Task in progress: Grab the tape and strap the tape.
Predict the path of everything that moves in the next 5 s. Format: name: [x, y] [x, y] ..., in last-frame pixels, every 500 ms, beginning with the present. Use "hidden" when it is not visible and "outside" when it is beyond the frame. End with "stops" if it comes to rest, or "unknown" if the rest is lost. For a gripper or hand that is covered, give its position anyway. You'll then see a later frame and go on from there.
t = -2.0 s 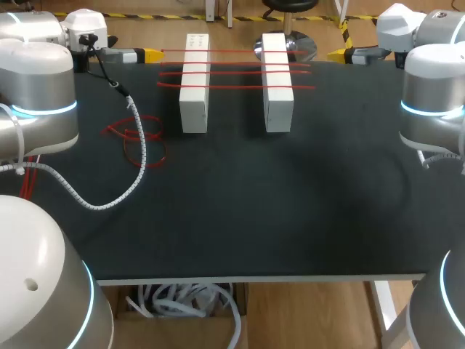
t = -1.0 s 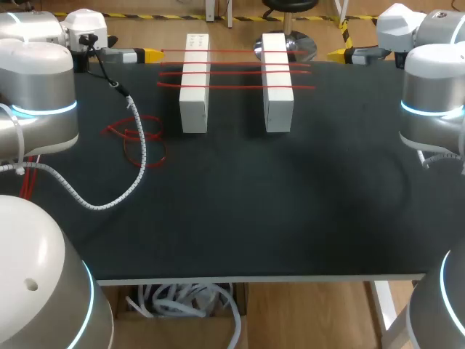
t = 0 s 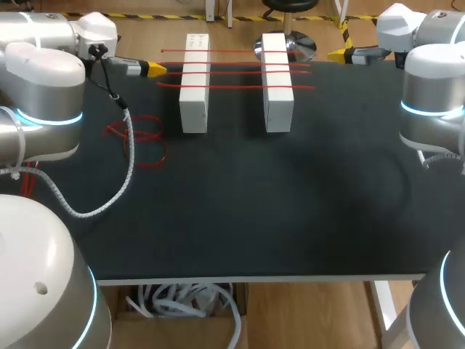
robot's left gripper: [142, 53] [148, 62] [149, 71] [144, 78] [146, 78] [150, 77] [153, 76] [153, 78] [156, 82] stops

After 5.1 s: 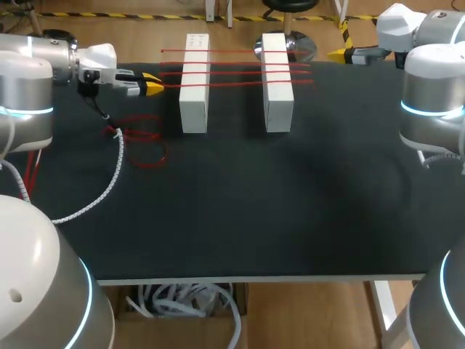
red zip tie: [235, 84] [234, 81] [232, 75] [230, 60] [227, 41] [224, 23] [223, 17] [222, 13] stops
robot's left gripper: [158, 85] [158, 83] [157, 74] [153, 54] [150, 39] [148, 28] [146, 22] stops
robot's right gripper: [352, 38] [352, 38] [352, 38] [352, 38] [352, 38] [352, 38] [352, 38] [352, 38] [352, 38] [362, 32] [353, 34]

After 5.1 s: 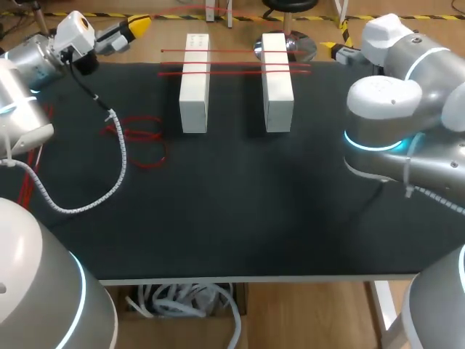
robot's right gripper: [353, 34] [356, 34] [351, 39] [349, 39] [337, 35] [320, 33] [307, 26] [307, 36] [313, 33] [293, 31] [294, 28]

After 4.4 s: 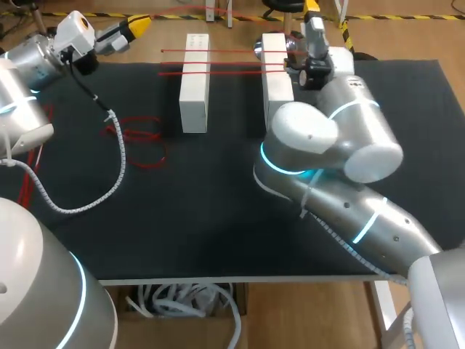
robot's right gripper: [295, 32] [295, 28] [296, 27] [294, 24] [295, 22] [293, 25] [294, 26] [295, 27] [295, 27] [298, 22] [298, 22]

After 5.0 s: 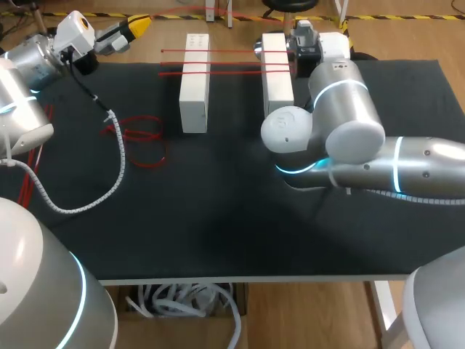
red zip tie: [224, 12] [224, 12] [224, 12] [225, 11] [225, 7] [232, 2] [238, 0] [238, 0] [234, 0] [232, 3] [231, 7]
robot's left gripper: [146, 20] [146, 20] [146, 20] [146, 21] [148, 12] [156, 3] outside outside outside stops

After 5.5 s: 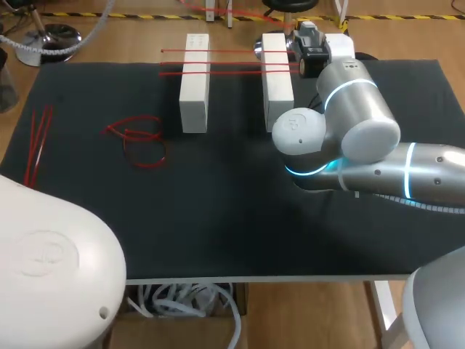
red zip tie: [230, 12] [230, 13] [231, 15] [232, 16] [232, 17] [232, 17] [231, 18] [230, 20] [224, 28] stops
robot's right gripper: [299, 24] [299, 24] [299, 24] [299, 24] [299, 24] [299, 24] [299, 24] [299, 26] [286, 21] [295, 13] [294, 15]

